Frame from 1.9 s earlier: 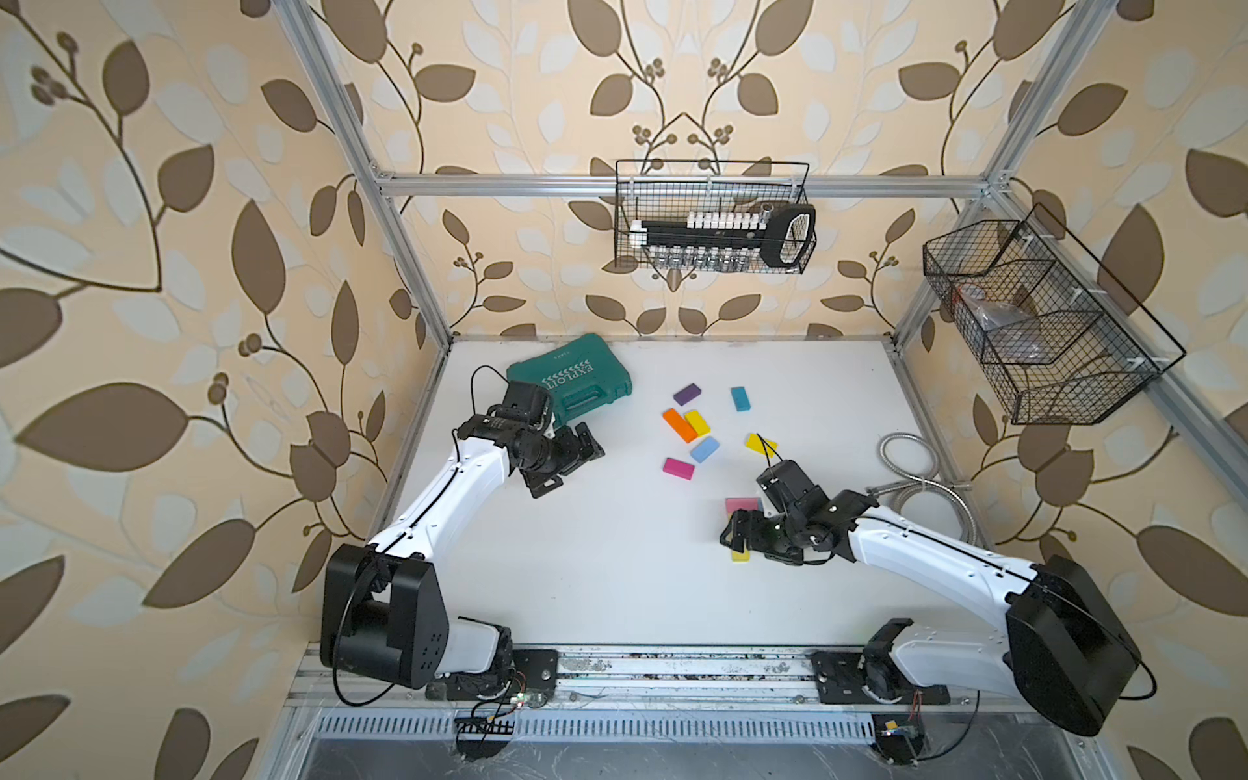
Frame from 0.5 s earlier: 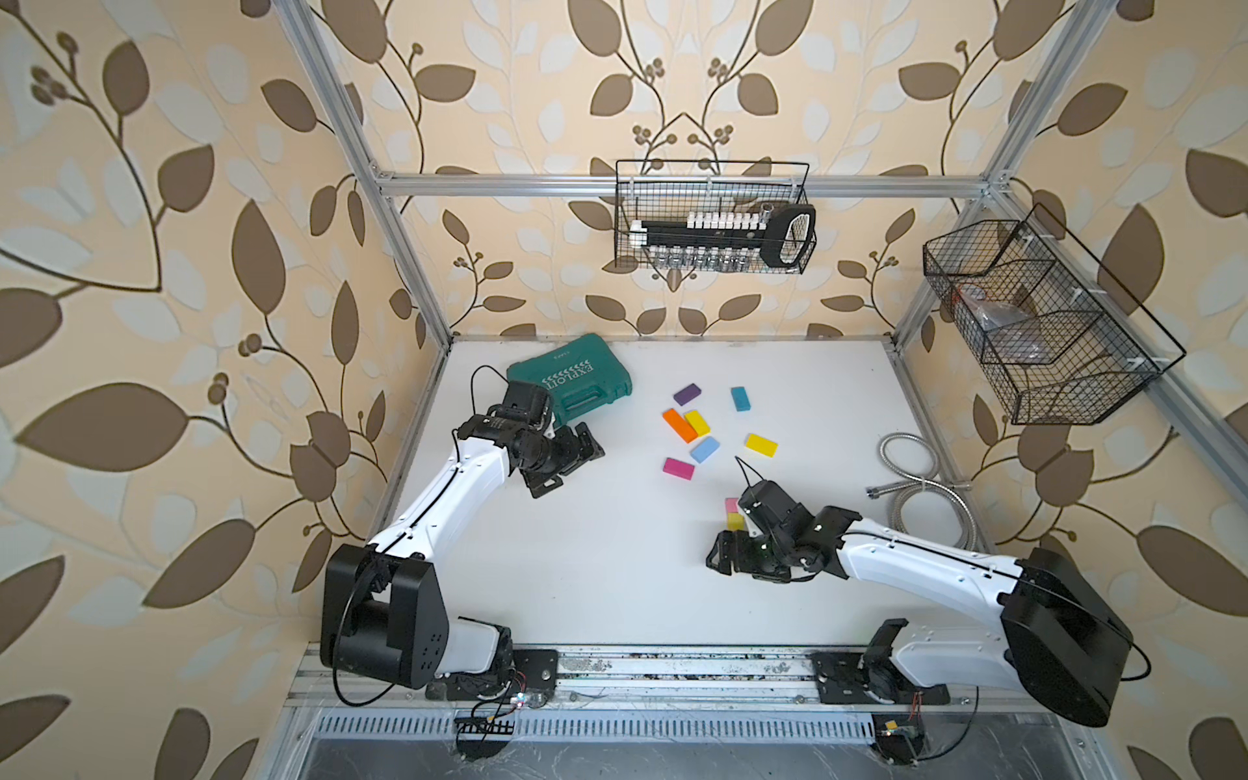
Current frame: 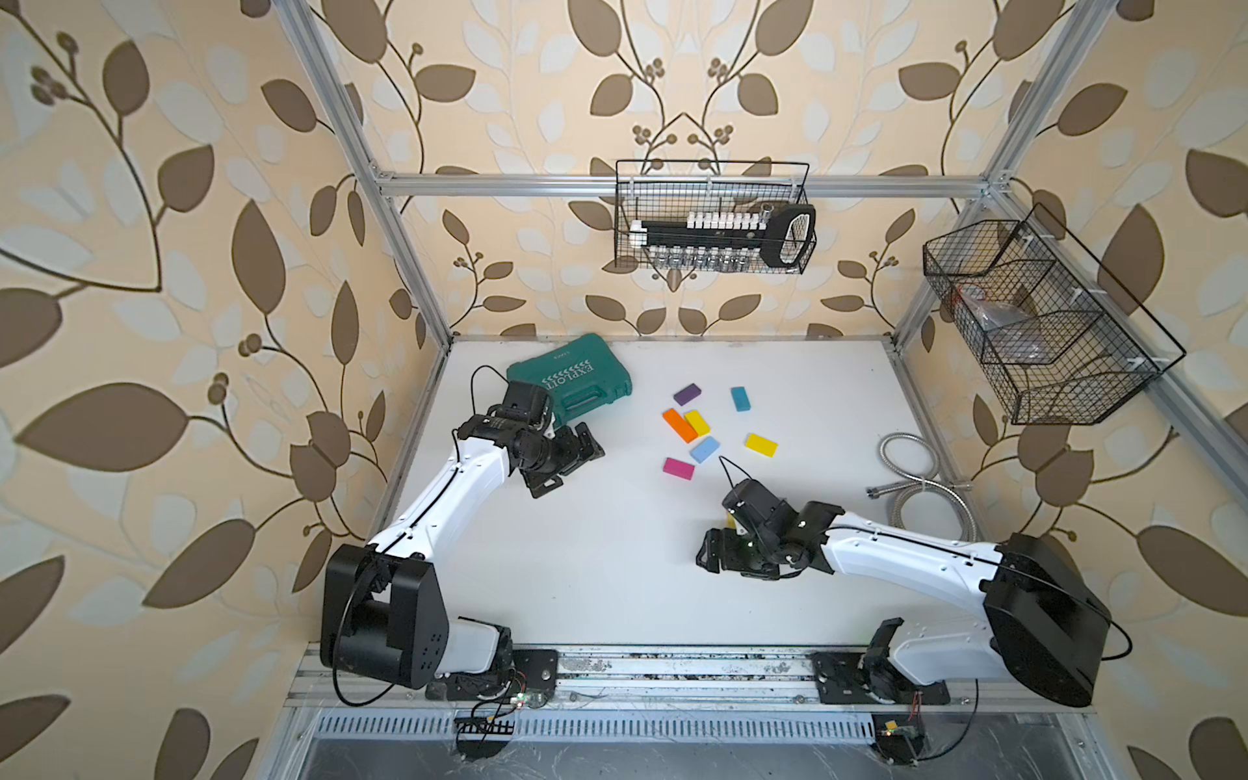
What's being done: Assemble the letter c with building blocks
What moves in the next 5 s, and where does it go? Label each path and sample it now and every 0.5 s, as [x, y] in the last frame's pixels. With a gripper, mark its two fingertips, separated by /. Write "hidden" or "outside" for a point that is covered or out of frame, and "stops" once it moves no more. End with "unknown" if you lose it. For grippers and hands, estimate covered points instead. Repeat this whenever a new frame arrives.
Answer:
robot's left gripper: [563, 481]/[602, 453] [563, 481]/[602, 453] [563, 481]/[602, 453] [563, 481]/[602, 453] [566, 481]/[605, 454] [573, 483]/[612, 457] [576, 483]/[615, 457] [576, 484]/[615, 458] [577, 485]/[616, 458] [642, 499]/[683, 480] [716, 491]/[753, 469]
robot's right gripper: [699, 562]/[739, 567] [697, 563]/[737, 569] [700, 560]/[739, 566] [705, 549]/[744, 556] [767, 457]/[804, 475] [762, 490]/[798, 508] [758, 484]/[791, 504] [753, 481]/[785, 502] [754, 483]/[785, 503] [765, 479]/[795, 502] [767, 474]/[792, 501]

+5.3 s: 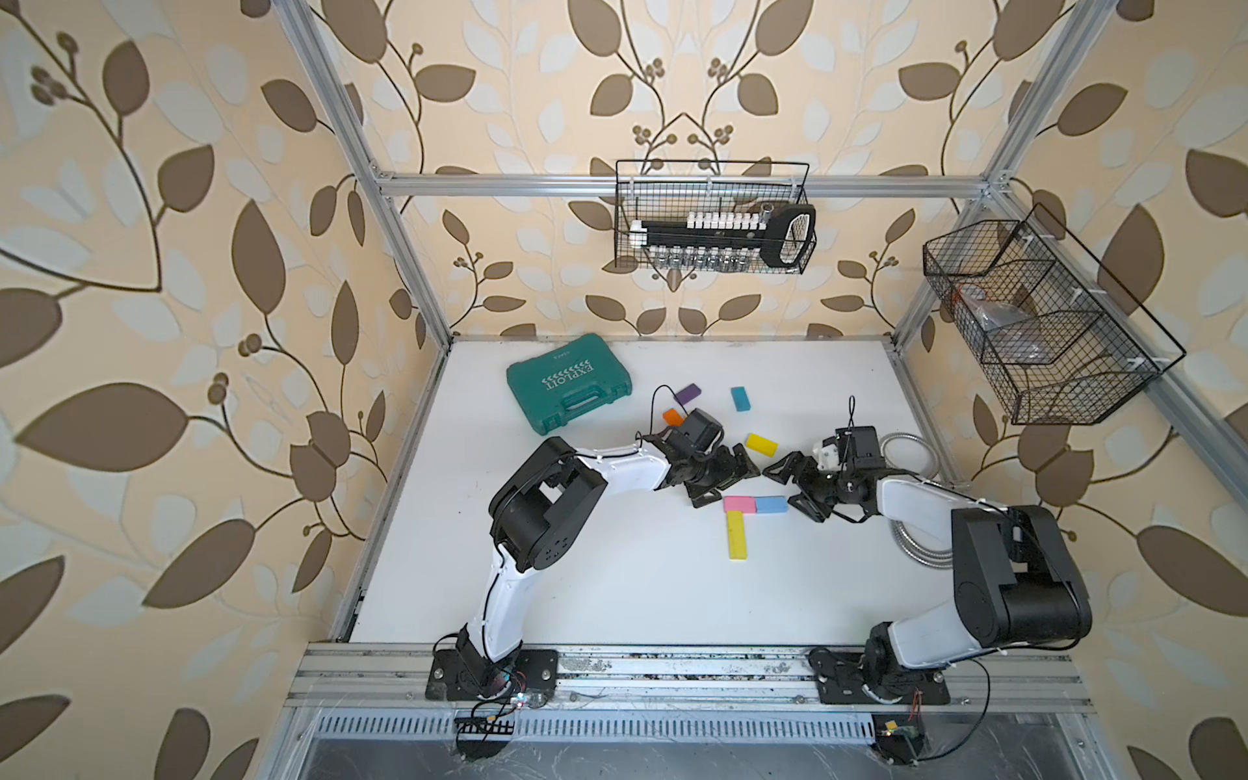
robot's left gripper: [722, 495]/[758, 473] [724, 499]/[760, 476] [720, 498]/[757, 476] [649, 432]/[685, 407] [597, 450]/[634, 423] [594, 456]/[629, 429] [593, 455]/[629, 427] [585, 465]/[622, 437] [576, 483]/[614, 454] stops
robot's right gripper: [766, 474]/[788, 501] [767, 475]/[789, 502] [769, 478]/[791, 505] [784, 438]/[814, 465] [745, 430]/[783, 444] [745, 440]/[777, 449] [758, 446]/[783, 454] [751, 498]/[779, 499] [739, 580]/[769, 577] stops

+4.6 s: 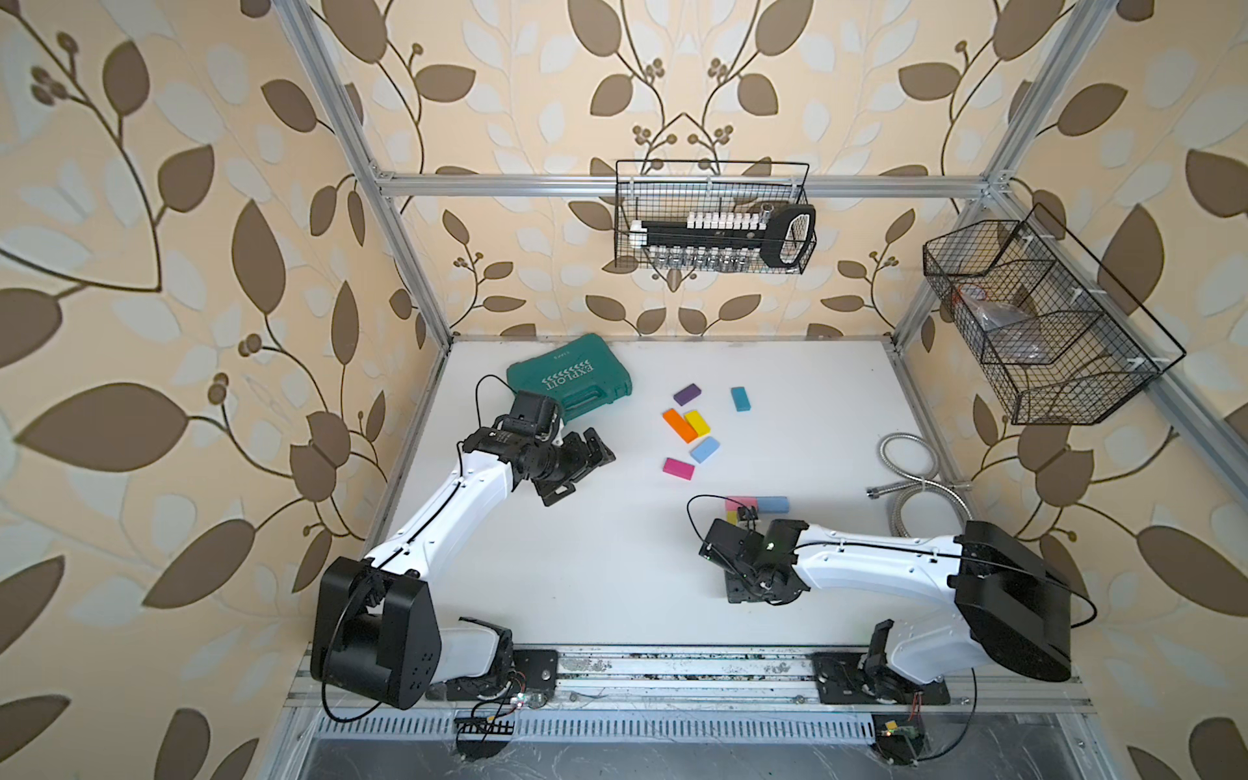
robot's right gripper: [735, 587]/[764, 585] [735, 577]/[764, 577] [736, 574]/[765, 574] [732, 572]/[772, 573] [726, 580]/[772, 578] [713, 595]/[758, 590] [708, 596]/[753, 591] stops

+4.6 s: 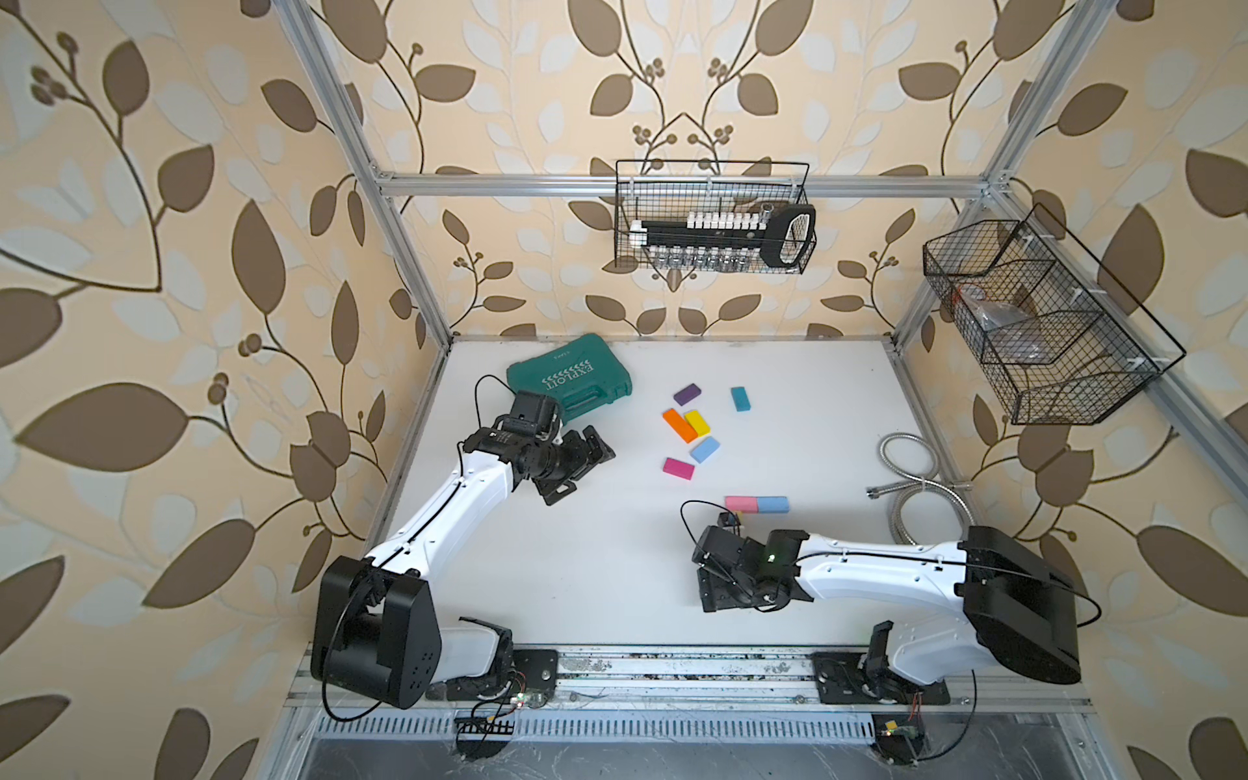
robot's left gripper: [577, 486]/[613, 455] [577, 486]/[613, 455] [577, 486]/[613, 455] [577, 486]/[613, 455] [577, 486]/[614, 455] [578, 486]/[615, 455] [578, 486]/[615, 455] [577, 464]/[616, 435] [539, 440]/[575, 408] stops
robot's right gripper: [704, 595]/[748, 590] [700, 594]/[744, 589] [700, 592]/[743, 588] [700, 589]/[743, 585] [703, 589]/[746, 586] [704, 587]/[748, 584] [704, 587]/[748, 583] [701, 465]/[745, 472] [663, 444]/[706, 452] [659, 455]/[700, 463] [664, 464]/[689, 468]

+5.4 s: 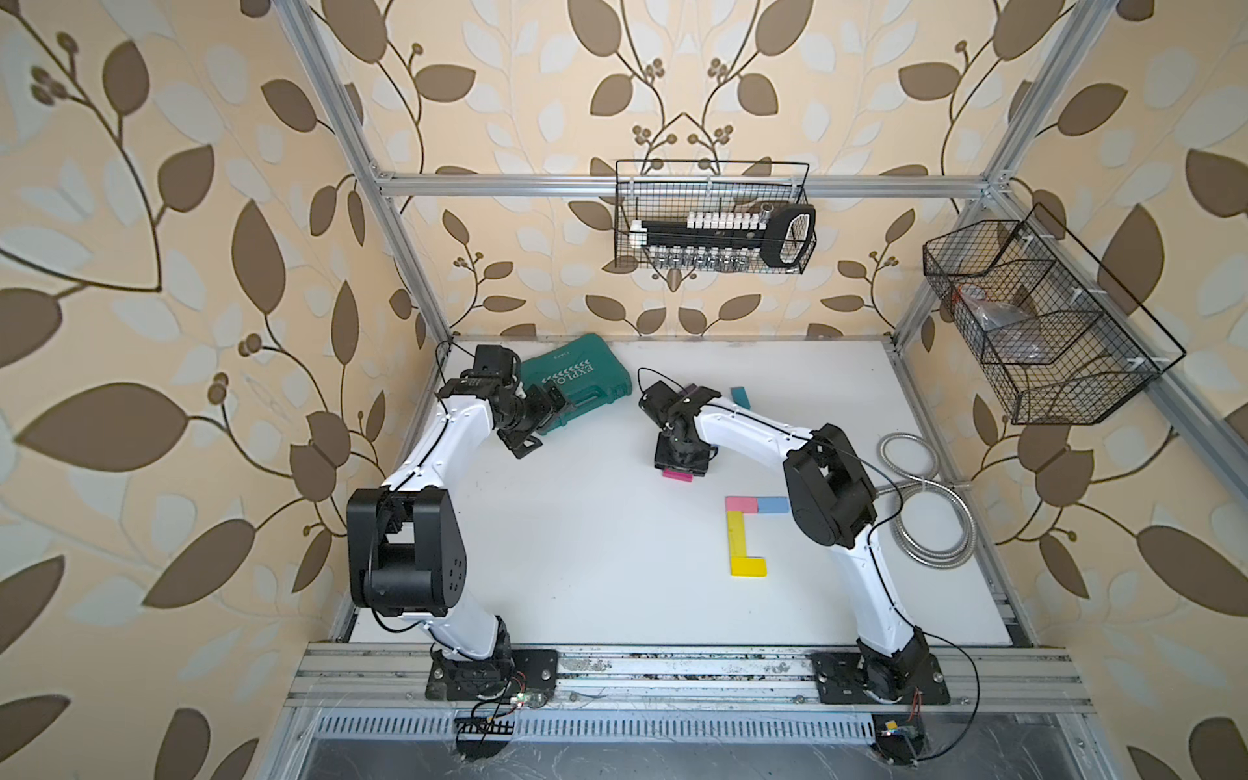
magenta block: [677, 472] hidden hidden hidden [796, 565] stops
robot's left gripper: [542, 441]/[574, 407] [549, 446]/[581, 411] [579, 467]/[615, 437] stops
robot's right gripper: [666, 466]/[691, 471] [716, 463]/[745, 466] [803, 527]/[833, 533] [796, 556]/[825, 563] [781, 560]/[814, 566] [772, 553]/[815, 564] [775, 558]/[814, 568] [779, 562]/[808, 569] [774, 564]/[810, 571] [769, 555]/[815, 569] [760, 534]/[804, 552]

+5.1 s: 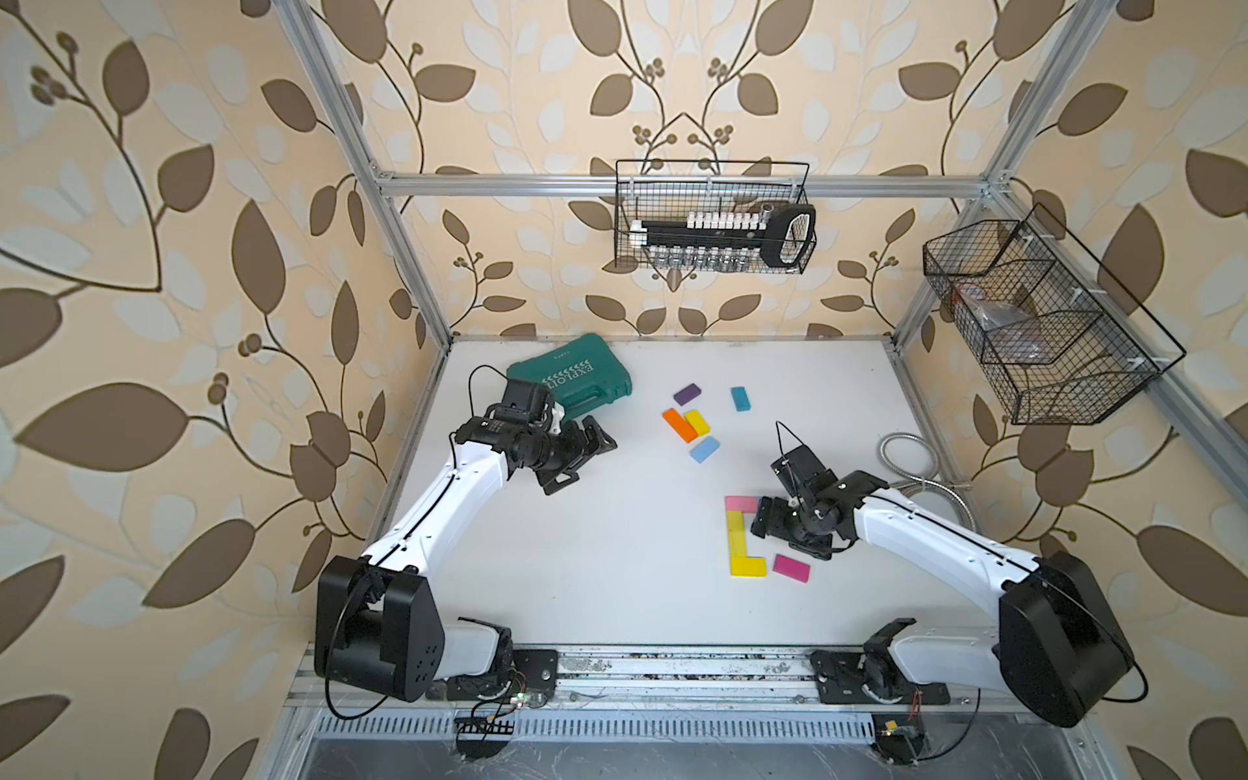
robot's right gripper: [754, 530]/[798, 546] [736, 533]/[777, 547] [732, 534]/[773, 547] [735, 531]/[776, 545] [738, 537]/[778, 551] [735, 539]/[775, 553] [733, 541]/[773, 554] [741, 534]/[783, 549] [777, 549]/[820, 574] [763, 545]/[803, 571] [760, 542]/[800, 568]

